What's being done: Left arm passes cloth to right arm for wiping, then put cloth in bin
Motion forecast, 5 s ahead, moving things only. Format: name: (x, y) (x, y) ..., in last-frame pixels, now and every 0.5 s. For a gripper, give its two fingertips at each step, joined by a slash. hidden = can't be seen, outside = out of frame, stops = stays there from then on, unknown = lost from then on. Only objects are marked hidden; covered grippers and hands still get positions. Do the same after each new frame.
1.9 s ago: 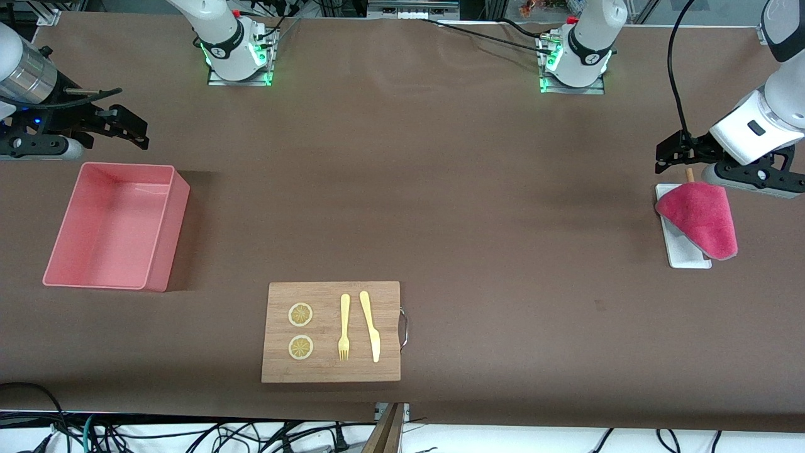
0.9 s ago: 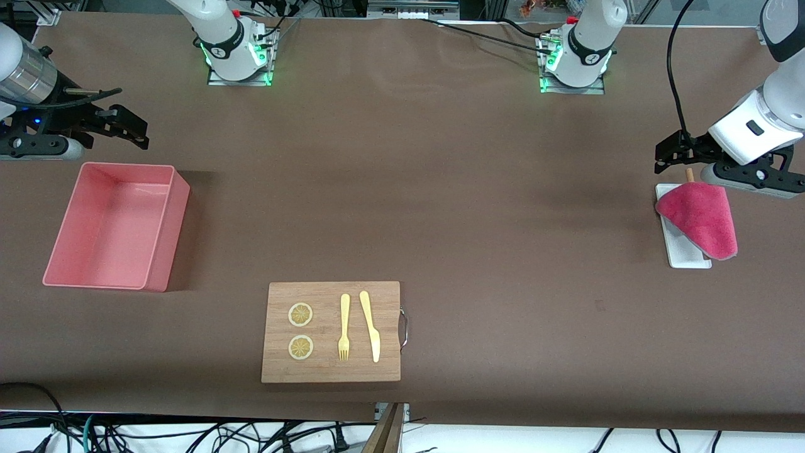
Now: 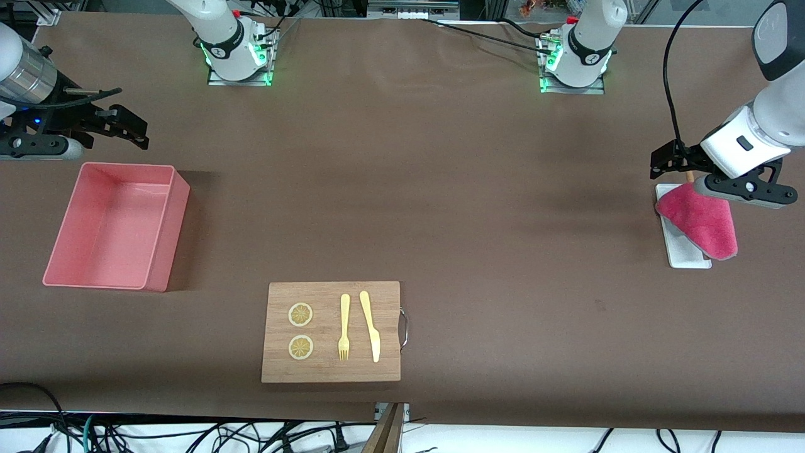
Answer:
pink cloth: (701, 218) (701, 218) (701, 218) (701, 218) (701, 218) (701, 218) (701, 218) (701, 218) (701, 217) (699, 216) (661, 227)
robot's left gripper: (653, 174)/(701, 184) (649, 173)/(695, 182) (664, 167)/(702, 189) (696, 187)/(718, 220) (723, 224)/(732, 262) (722, 232)/(729, 268) (720, 240)/(726, 277) (720, 252)/(722, 265) (723, 261)/(723, 262) (721, 248)/(721, 249) (670, 226)/(671, 227)

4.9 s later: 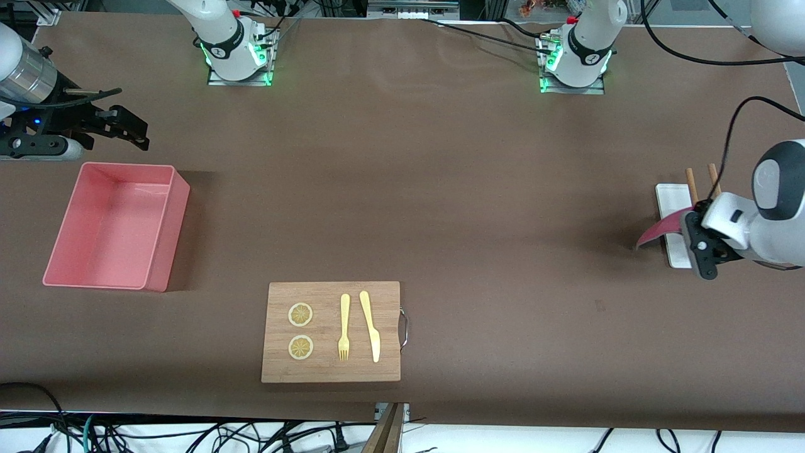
pink cloth: (674, 226) (606, 228) (538, 230) (471, 231) (421, 233) (411, 234) (416, 240) (410, 245) (402, 246) (400, 234) (404, 235)
robot's left gripper: (685, 230)/(685, 231) (612, 217)/(613, 217) (548, 202)/(548, 202) (491, 207)/(491, 207) (424, 209)/(424, 209) (415, 209)/(415, 208) (415, 210)/(416, 210) (414, 216)/(414, 215) (402, 211)/(402, 210) stops
robot's right gripper: (94, 145)/(145, 146) (148, 159)/(194, 153) (202, 176)/(232, 145) (282, 194)/(292, 156) (360, 212)/(370, 172) (388, 219)/(398, 181) (399, 221)/(408, 184) (402, 229)/(412, 193) (390, 252)/(401, 216) (378, 269)/(388, 234) (405, 252)/(410, 236)

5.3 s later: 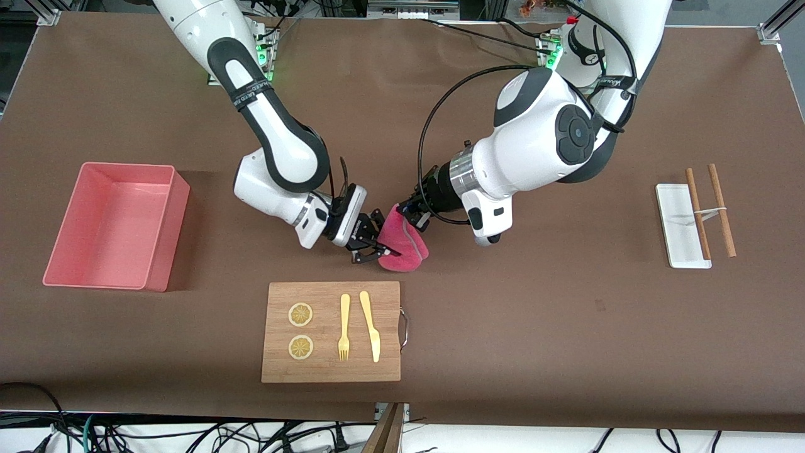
pink cloth: (401, 242) (374, 251) (325, 235) (274, 217) (232, 208) (224, 216) (243, 223) (269, 222) (295, 222) (320, 220) (344, 218)
robot's left gripper: (398, 209)/(399, 209) (401, 216)/(405, 205) (459, 216)/(485, 185) (542, 210)/(583, 197) (617, 207)/(663, 211) (661, 190)/(712, 199) (647, 173)/(699, 184) stops
robot's right gripper: (399, 254)/(399, 252) (375, 270)/(376, 269) (334, 264)/(334, 263) (259, 233)/(260, 232) (214, 209)/(215, 209) (219, 212)/(221, 212) (231, 219)/(232, 219) (252, 217)/(253, 217) (300, 212)/(301, 213) (353, 211)/(354, 211) (346, 220)/(347, 220)

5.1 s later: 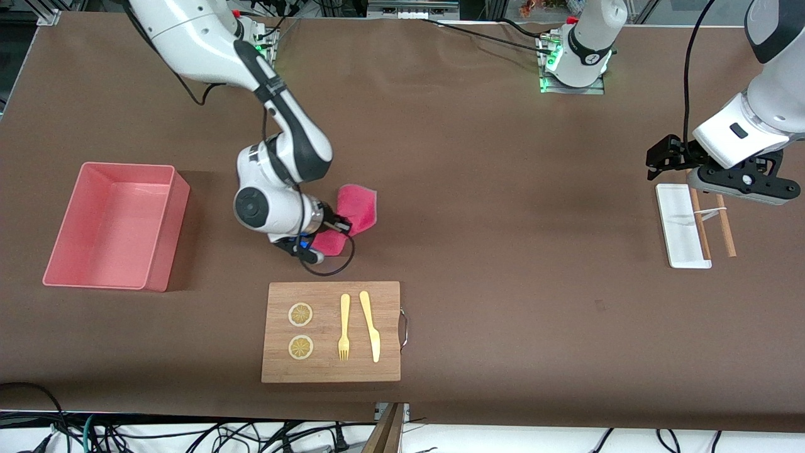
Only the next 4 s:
pink cloth: (347, 218) (298, 226) (241, 235) (207, 237) (175, 235) (153, 233) (148, 233) (143, 234) (140, 234)
robot's right gripper: (340, 221)/(341, 222) (294, 227)/(295, 227) (236, 234)/(237, 234) (203, 236)/(204, 235) (176, 234)/(177, 234) (121, 217)/(122, 217) (95, 211)/(113, 206) (79, 219)/(119, 207) (82, 184)/(127, 177)

